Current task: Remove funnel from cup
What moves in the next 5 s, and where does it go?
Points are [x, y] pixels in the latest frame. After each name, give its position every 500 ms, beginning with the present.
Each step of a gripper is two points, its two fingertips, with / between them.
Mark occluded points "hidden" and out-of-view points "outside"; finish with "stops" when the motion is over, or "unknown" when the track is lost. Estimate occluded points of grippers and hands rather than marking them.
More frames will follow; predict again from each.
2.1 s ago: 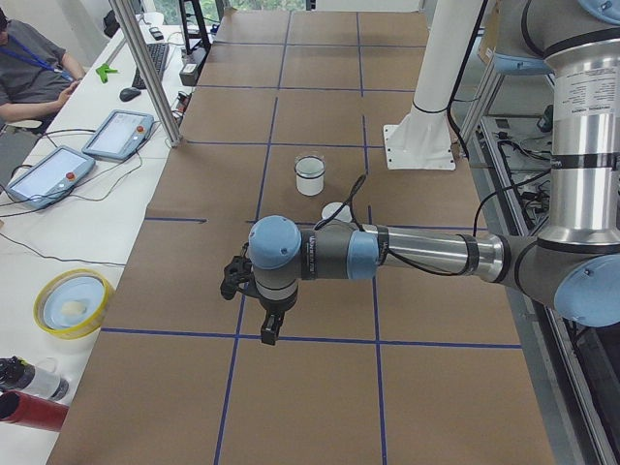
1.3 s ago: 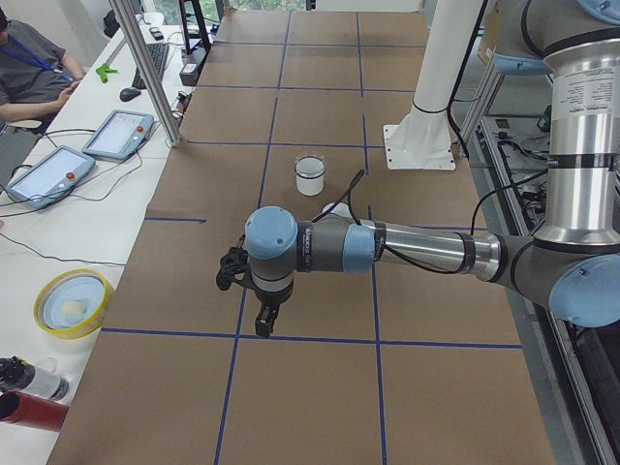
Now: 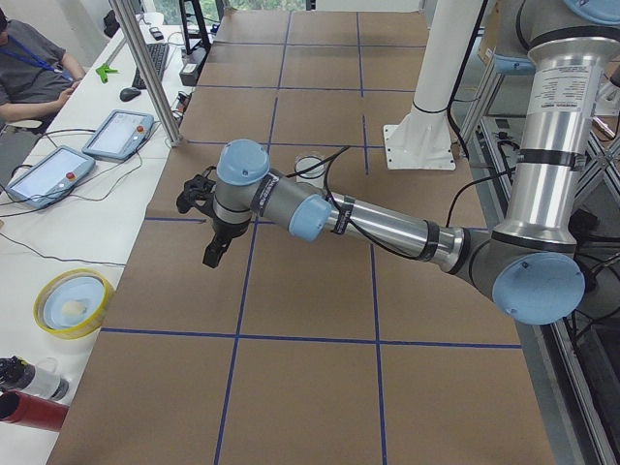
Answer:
clear glass funnel: [310, 166] hidden hidden [310, 166] [310, 166] [310, 164] [311, 155] [313, 146] [291, 146] [258, 150] [229, 156]
black robot gripper: [208, 267]/[212, 263] [254, 204]/[256, 200] [280, 177]/[282, 173] [300, 159]/[301, 155] [305, 159]/[305, 156] [308, 157]/[308, 154] [309, 146]/[309, 143] [311, 134]/[311, 132] [287, 133]/[287, 130] [251, 137]/[251, 134] [218, 143]/[219, 139]

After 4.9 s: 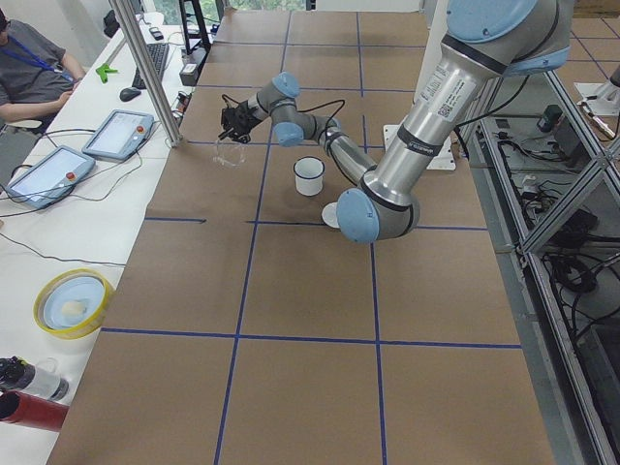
clear glass funnel: [230, 153] [224, 173] [220, 187] stops
black robot gripper: [219, 140]/[220, 137] [214, 160]/[215, 157] [217, 173]/[219, 169] [238, 169]/[241, 166] [258, 166]/[263, 163] [280, 166]/[286, 163] [306, 185]/[310, 181] [329, 201]/[331, 197] [339, 213]/[340, 209] [344, 218]/[344, 214] [343, 217]/[343, 213]

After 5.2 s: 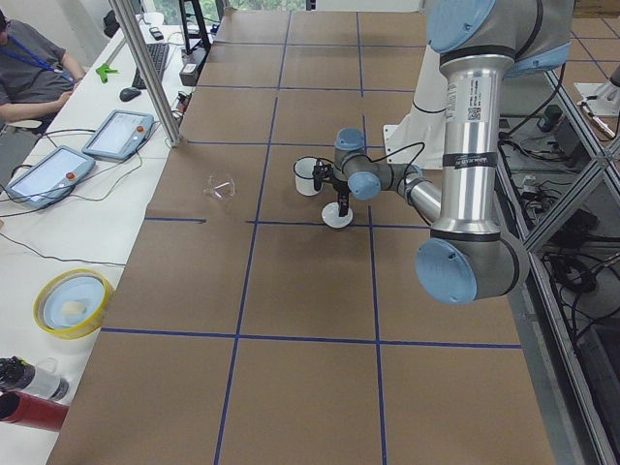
white round lid: [337, 215] [337, 215] [337, 215] [337, 215] [337, 215] [337, 215] [337, 215] [337, 215] [330, 202] [322, 189] [314, 176]
black robot gripper: [343, 217]/[343, 212] [341, 218]/[341, 213] [338, 219]/[339, 213] [337, 219]/[338, 213] [337, 218]/[337, 213] [337, 217]/[337, 212] [336, 215]/[337, 211] [336, 214]/[337, 211] [329, 200]/[330, 197] [320, 186]/[321, 183] [312, 174]/[313, 171]

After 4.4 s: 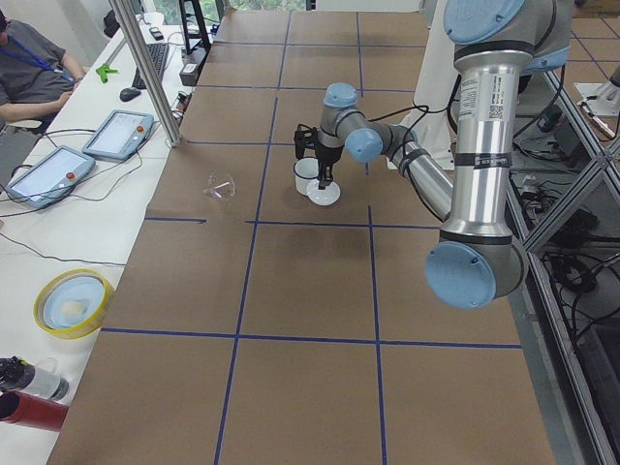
white round lid: [324, 192] [316, 179] [308, 167] [305, 161] [308, 162] stops
black robot gripper: [323, 189]/[324, 186] [314, 177]/[315, 174] [306, 164]/[306, 162] [303, 158]/[303, 155] [306, 159]/[306, 156] [307, 161]/[307, 157] [308, 162]/[308, 159] [308, 164]/[308, 160] [299, 168]/[300, 164] [289, 173]/[290, 168] [280, 177]/[281, 173]

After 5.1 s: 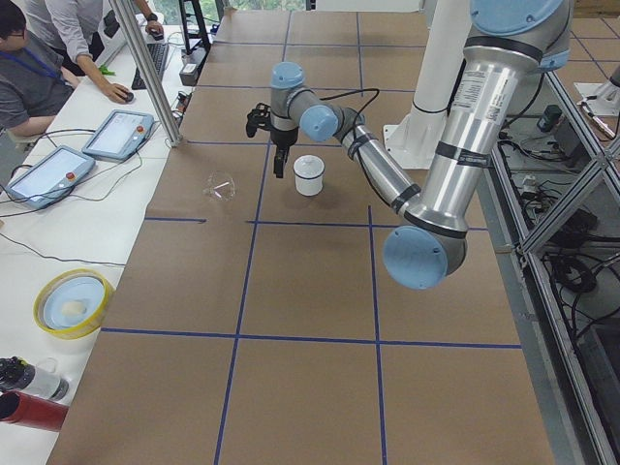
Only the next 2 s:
black robot gripper: [278, 178]/[280, 173] [278, 248]/[280, 243] [278, 318]/[280, 313] [280, 338]/[282, 333] [282, 341]/[284, 336]

